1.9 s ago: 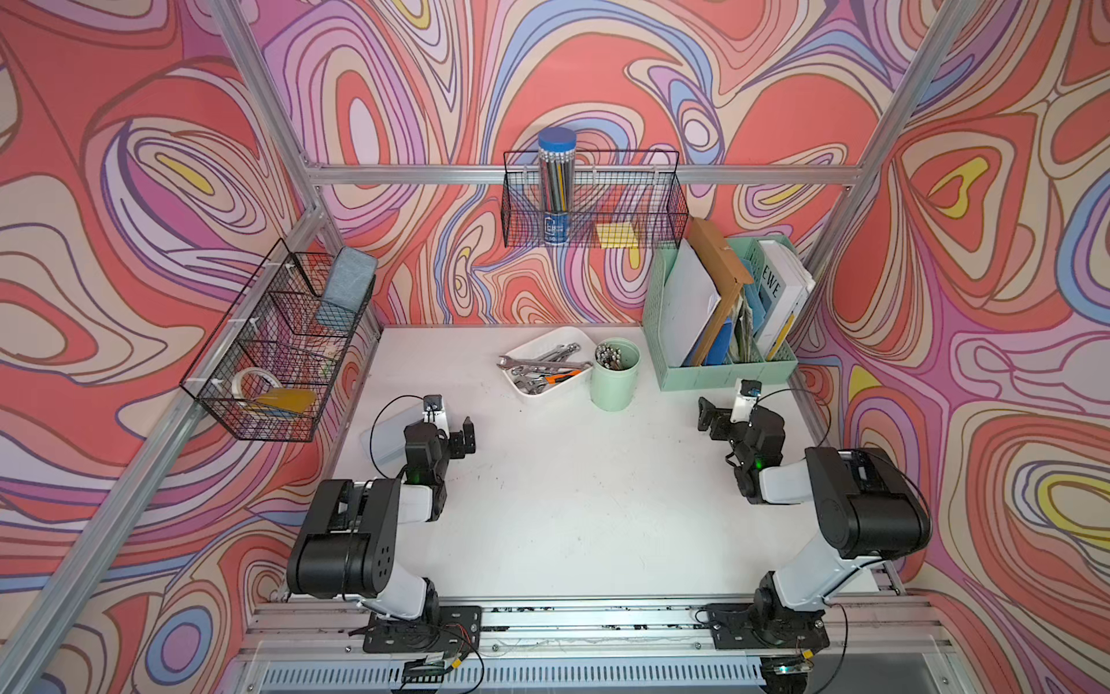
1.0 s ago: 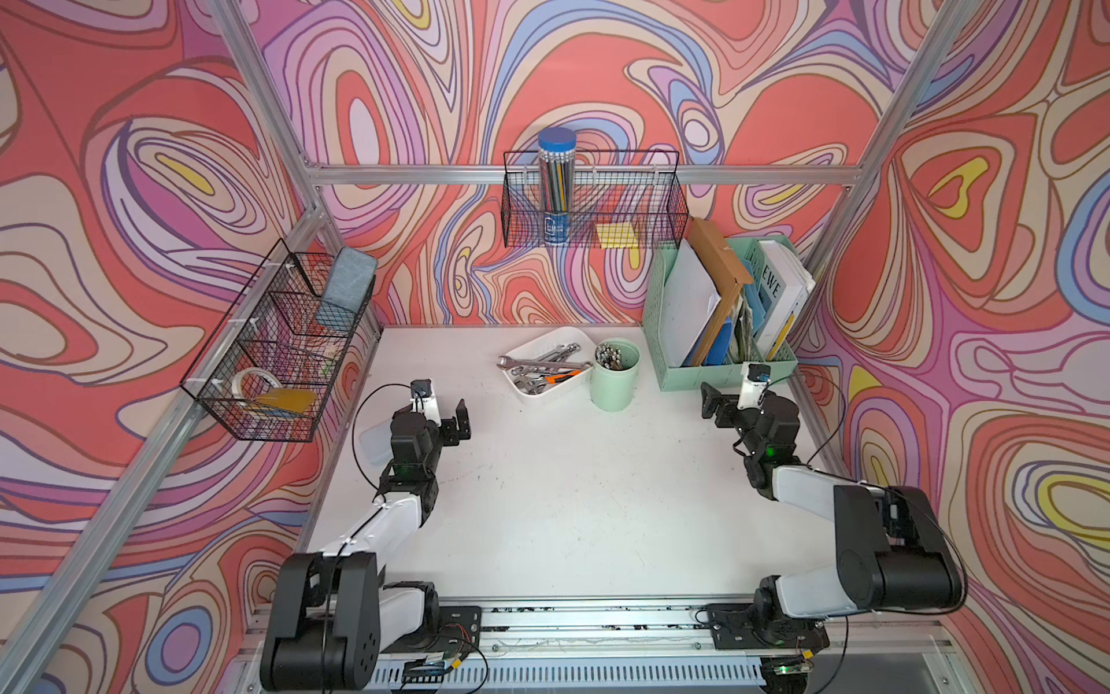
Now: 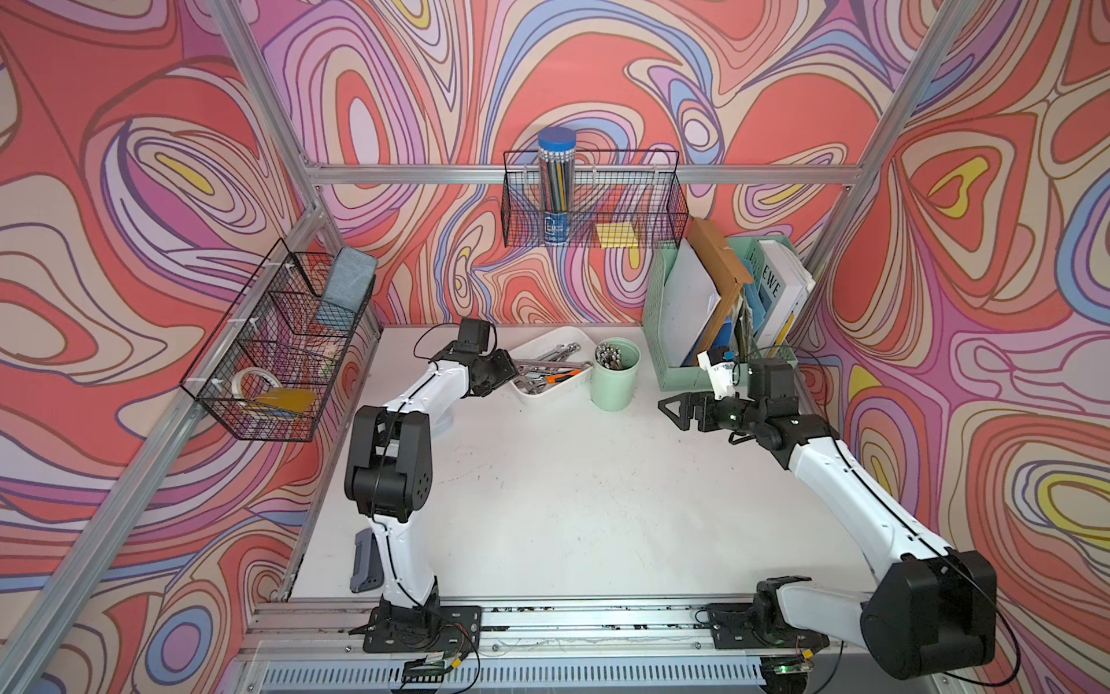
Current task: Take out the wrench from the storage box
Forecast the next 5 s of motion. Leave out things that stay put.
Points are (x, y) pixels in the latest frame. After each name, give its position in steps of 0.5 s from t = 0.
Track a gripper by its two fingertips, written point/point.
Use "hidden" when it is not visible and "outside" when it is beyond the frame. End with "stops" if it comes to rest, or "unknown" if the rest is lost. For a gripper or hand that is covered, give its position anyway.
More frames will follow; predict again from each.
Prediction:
white storage box: (550, 363) (550, 365) (550, 368) (535, 397) (531, 429) (549, 459) (579, 471) stops
long silver wrench: (545, 364) (545, 368) (546, 371) (531, 401) (527, 432) (543, 462) (569, 475) stops
orange-handled adjustable wrench: (550, 378) (550, 382) (550, 385) (535, 417) (531, 449) (549, 479) (579, 490) stops
short silver wrench: (545, 370) (545, 373) (546, 376) (531, 407) (527, 439) (543, 469) (572, 480) stops
robot's left gripper: (498, 382)/(517, 370) (512, 385)/(516, 382) (508, 388)/(510, 387) (486, 416)/(488, 415) (476, 457)/(478, 455) (497, 490)/(500, 488) (527, 505)/(529, 503) (525, 503)/(540, 491) (531, 432)/(564, 439) (554, 416)/(577, 433) (556, 428)/(569, 436)
robot's right gripper: (661, 405)/(692, 401) (662, 414)/(693, 412) (660, 412)/(691, 410) (660, 411)/(691, 408) (661, 413)/(694, 410) (664, 415)/(697, 412) (663, 412)/(696, 409) (658, 416)/(691, 415) (658, 424)/(691, 422) stops

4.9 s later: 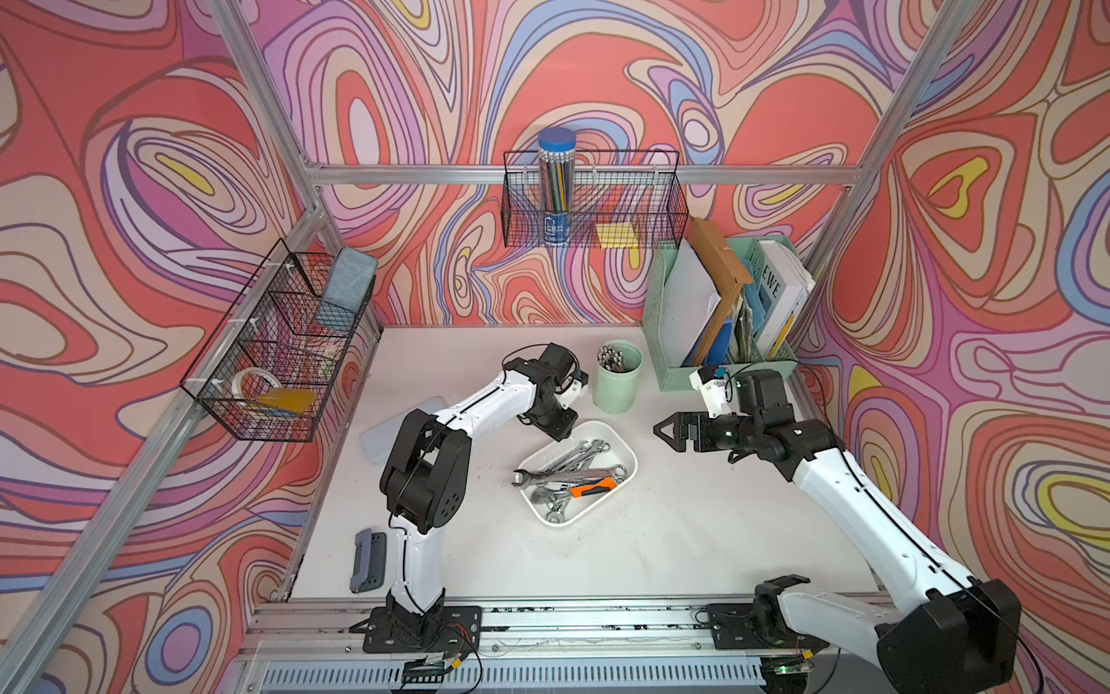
long silver wrench: (571, 475) (575, 473) (582, 480) (589, 482) (591, 482) (590, 482) (587, 481) (583, 479) (583, 476) (592, 471) (638, 455)
robot's left gripper: (556, 427)/(568, 436) (555, 448)/(558, 451) (550, 465)/(553, 465) (557, 473)/(561, 472) (547, 441)/(566, 441) (520, 438)/(558, 447) (518, 450)/(557, 459) (520, 453)/(559, 461) (521, 455)/(560, 463) (522, 452)/(561, 460) (528, 446)/(566, 451)
robot's right gripper: (656, 430)/(690, 428) (653, 431)/(688, 430) (651, 431)/(685, 430) (628, 439)/(667, 442) (594, 440)/(631, 448) (587, 469)/(606, 477) (583, 476)/(592, 480) (581, 475)/(589, 479) (581, 473)/(583, 474) (582, 471)/(585, 473) (624, 434)/(628, 434)

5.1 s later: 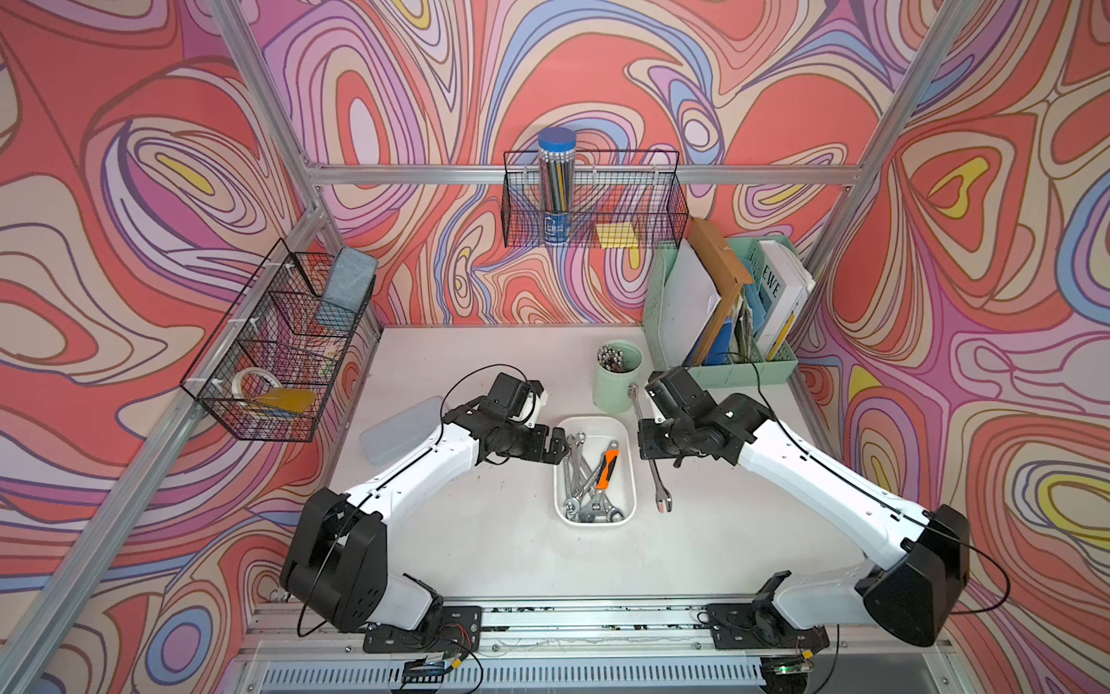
long silver wrench: (650, 451) (657, 474) stops
robot's left gripper: (529, 446)/(567, 450) (526, 455)/(564, 458) (525, 455)/(564, 458) (523, 460)/(562, 463) (522, 463)/(561, 466) (522, 460)/(561, 464) (522, 459)/(561, 464) (521, 463)/(560, 468) stops
robot's right gripper: (643, 443)/(647, 442) (649, 470)/(653, 470) (645, 467)/(648, 467) (647, 469)/(651, 469) (647, 470)/(656, 472) (634, 436)/(651, 440) (595, 462)/(612, 466) (595, 477)/(612, 481) stops

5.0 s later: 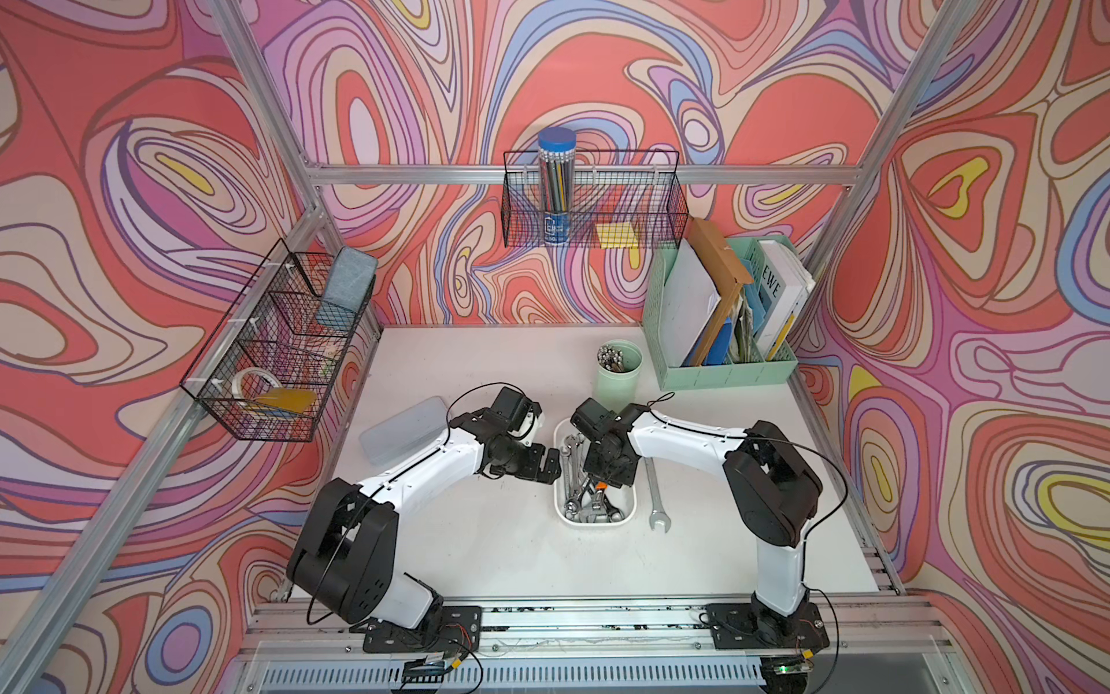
orange-handled adjustable wrench: (602, 482) (604, 482) (610, 474) (632, 449) (664, 453) (678, 472) stops
robot's right gripper: (598, 478)/(609, 482) (601, 477)/(612, 480) (605, 455)/(616, 457) (614, 431)/(627, 433) (663, 437)/(675, 438) (674, 463)/(684, 463) (670, 469)/(681, 469) (670, 469)/(686, 468) (661, 432)/(683, 435) (593, 453)/(614, 460) (590, 467)/(607, 474)

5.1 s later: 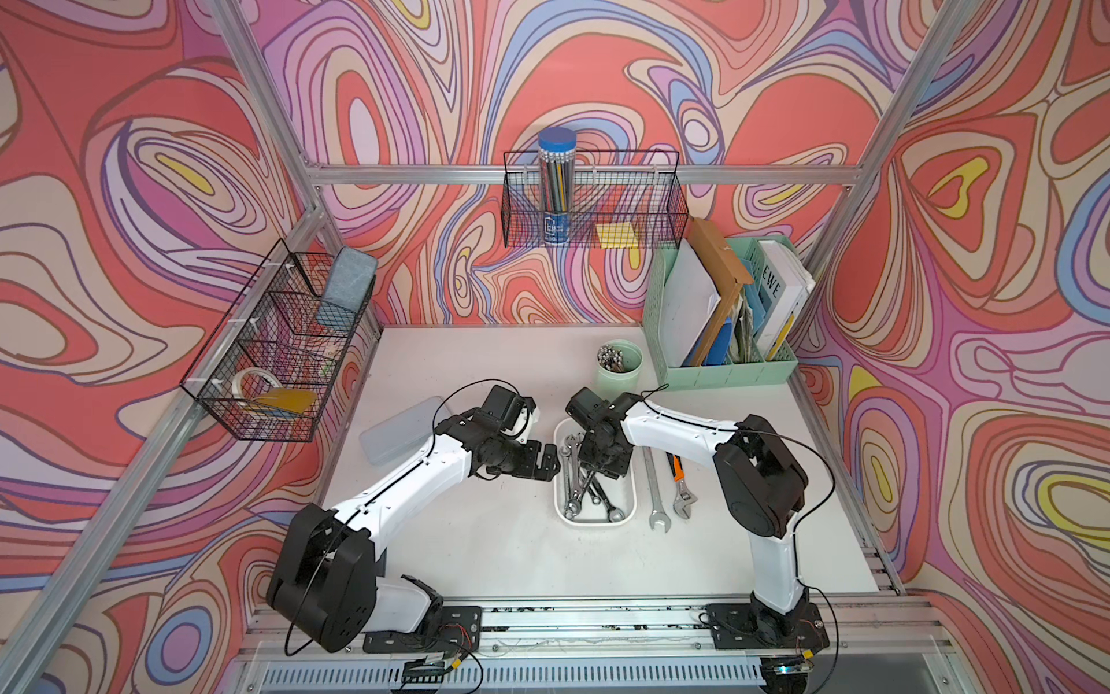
robot's right gripper: (590, 467)/(606, 473) (588, 466)/(600, 470) (596, 467)/(607, 472) (595, 464)/(602, 468) (594, 463)/(601, 466) (596, 459)/(602, 462) (593, 462)/(600, 464) (591, 461)/(594, 462) stops

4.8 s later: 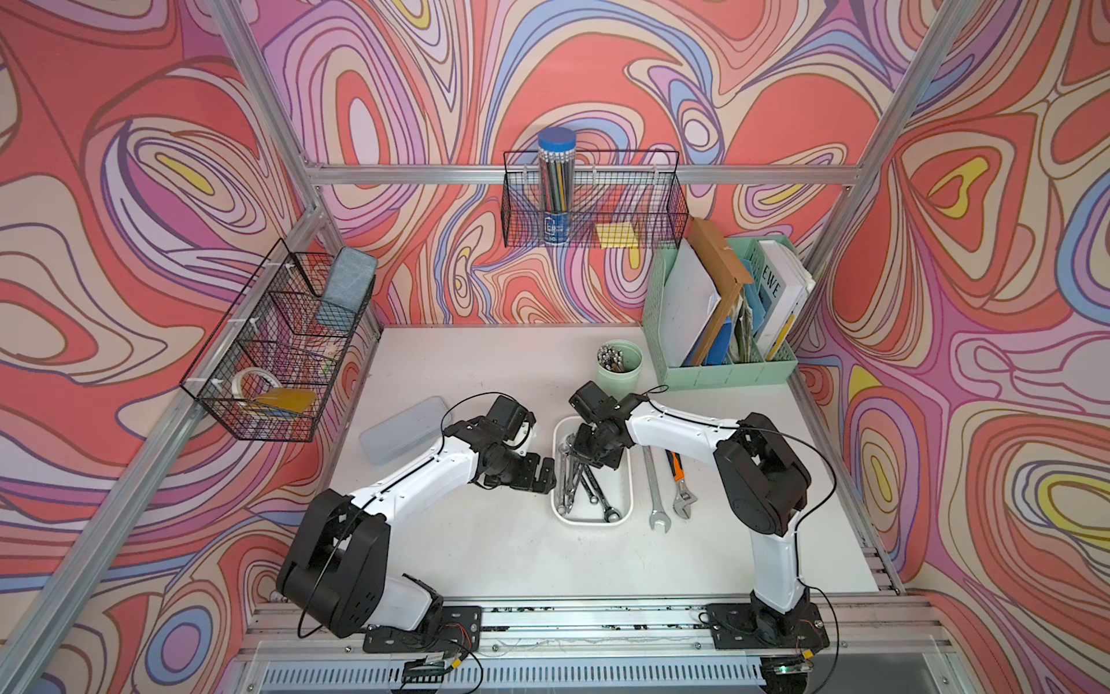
short silver wrench: (583, 475) (588, 470) (629, 472) (671, 474) (704, 476) stops
robot's left gripper: (515, 480)/(554, 484) (515, 480)/(554, 484) (517, 474)/(556, 479) (518, 474)/(557, 477) (518, 474)/(557, 478) (518, 476)/(557, 479) (518, 477)/(557, 481) (518, 476)/(558, 479) (519, 468)/(558, 470) (531, 471)/(569, 475) (566, 466)/(595, 471)
robot's right gripper: (583, 460)/(586, 462) (591, 455)/(594, 456) (619, 422)/(623, 423) (694, 441)/(697, 441) (695, 455)/(698, 455) (697, 460)/(700, 460) (698, 458)/(704, 458) (699, 457)/(709, 457) (693, 434)/(714, 436) (643, 443)/(684, 449) (641, 437)/(683, 444)

